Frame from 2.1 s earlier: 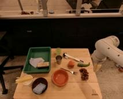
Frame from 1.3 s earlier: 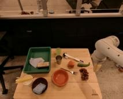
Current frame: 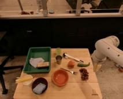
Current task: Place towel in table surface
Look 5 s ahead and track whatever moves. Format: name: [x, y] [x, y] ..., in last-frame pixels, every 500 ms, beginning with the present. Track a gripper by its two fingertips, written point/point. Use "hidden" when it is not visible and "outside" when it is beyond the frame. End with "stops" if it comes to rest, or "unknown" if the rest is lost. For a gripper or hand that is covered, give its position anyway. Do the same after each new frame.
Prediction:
robot's right gripper: [95, 72]/[91, 58] [91, 72]/[88, 57] [81, 72]/[78, 57] [71, 72]/[67, 57] [68, 72]/[63, 57] [68, 72]/[63, 57] [58, 70]/[56, 55] [48, 66]/[48, 52] [41, 65]/[43, 52] [39, 65]/[41, 52] [39, 65]/[41, 52]

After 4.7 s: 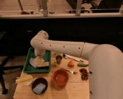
light blue-grey towel: [37, 62] [37, 62] [37, 62] [37, 62] [37, 62] [37, 62] [37, 62] [37, 62] [36, 60] [35, 59] [34, 59]
robot's right gripper: [38, 65]/[40, 52] [38, 65]/[43, 52] [33, 64]/[40, 53] [31, 63]/[37, 53] [30, 64]/[37, 54] [30, 65]/[36, 55] [31, 66]/[37, 57] [32, 67]/[38, 58] [34, 64]/[36, 60] [35, 62]/[36, 62] [35, 62]/[36, 62]

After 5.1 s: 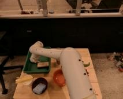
light blue-grey towel: [34, 59] [30, 55] [27, 55] [29, 56] [30, 56] [35, 57] [41, 58] [47, 60] [48, 60] [49, 61] [54, 63]
robot's right gripper: [35, 62]/[35, 61] [32, 57]/[33, 57] [32, 57]/[32, 57] [33, 58]/[33, 57] [34, 58]/[34, 57] [40, 57]/[40, 57] [46, 59]/[45, 58] [53, 61]/[53, 61] [54, 62]/[53, 61] [54, 62]/[54, 61] [60, 65]/[60, 64]

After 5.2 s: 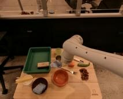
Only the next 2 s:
light blue-grey towel: [57, 64] [62, 67] [66, 70] [68, 73] [70, 76]
robot's right gripper: [62, 65]/[62, 64] [67, 68]/[67, 67] [74, 73]/[74, 72] [76, 77]/[76, 76] [75, 78]/[75, 77]

